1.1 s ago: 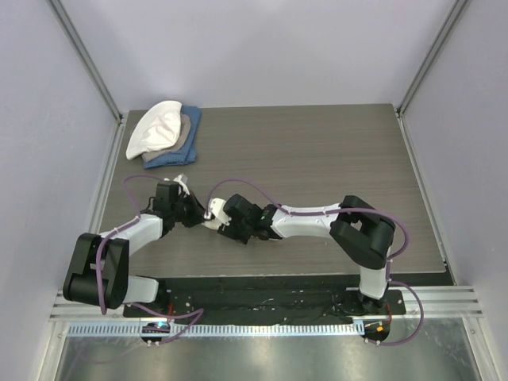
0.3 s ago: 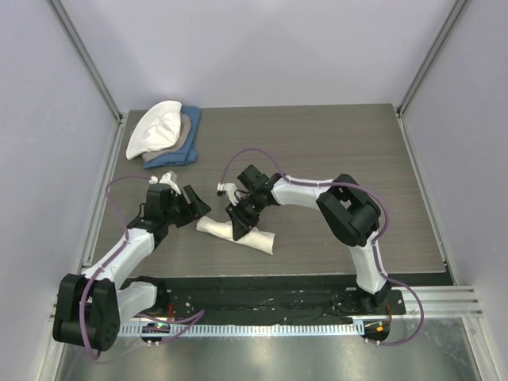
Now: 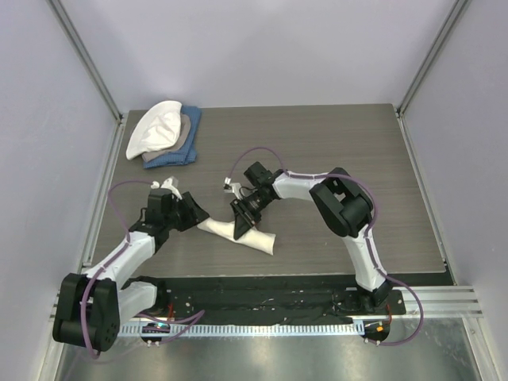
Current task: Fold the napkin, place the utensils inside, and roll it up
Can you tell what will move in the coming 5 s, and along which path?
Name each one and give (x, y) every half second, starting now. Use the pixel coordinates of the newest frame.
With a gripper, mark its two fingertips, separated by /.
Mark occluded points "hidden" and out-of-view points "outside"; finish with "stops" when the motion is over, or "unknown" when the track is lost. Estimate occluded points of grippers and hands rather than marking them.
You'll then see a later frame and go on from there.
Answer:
rolled white napkin: (237, 236) (239, 233) (242, 230) (242, 229) (241, 229) (239, 228) (240, 227) (240, 226) stops
robot's left gripper: (199, 219)/(208, 214) (207, 218)/(209, 218) (209, 216)/(210, 215) (208, 217)/(210, 216) (205, 218)/(214, 213) (198, 218)/(213, 210) (206, 219)/(209, 217) (209, 217)/(209, 217) (210, 216)/(210, 216) (209, 216)/(212, 215) (201, 215)/(215, 207)
robot's right gripper: (235, 239)/(237, 237) (236, 236)/(239, 234) (232, 222)/(243, 203) (239, 234)/(246, 211) (243, 229)/(246, 219) (238, 236)/(240, 233) (237, 235)/(240, 234) (241, 219)/(254, 205) (234, 234)/(242, 209) (240, 230)/(246, 210) (240, 226)/(244, 219)

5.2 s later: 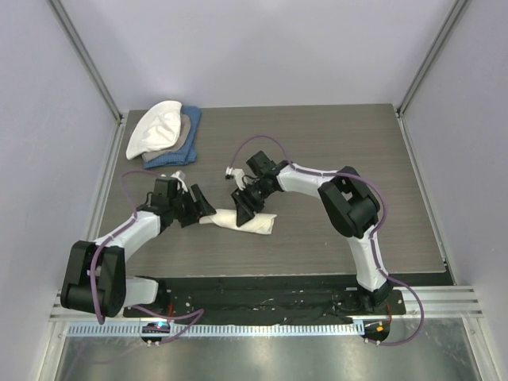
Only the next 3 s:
rolled white napkin: (240, 221) (241, 226) (241, 226) (245, 223) (262, 211) (278, 199) (290, 198)
robot's left gripper: (201, 219)/(215, 211) (207, 216)/(212, 213) (211, 215)/(211, 215) (211, 215)/(211, 215) (203, 214)/(216, 207) (185, 192)/(206, 181) (167, 191)/(191, 181)
robot's right gripper: (238, 226)/(242, 221) (239, 230)/(243, 228) (240, 227)/(252, 210) (235, 235)/(244, 210) (240, 224)/(246, 213) (270, 201)/(279, 198) (276, 196)/(298, 192)

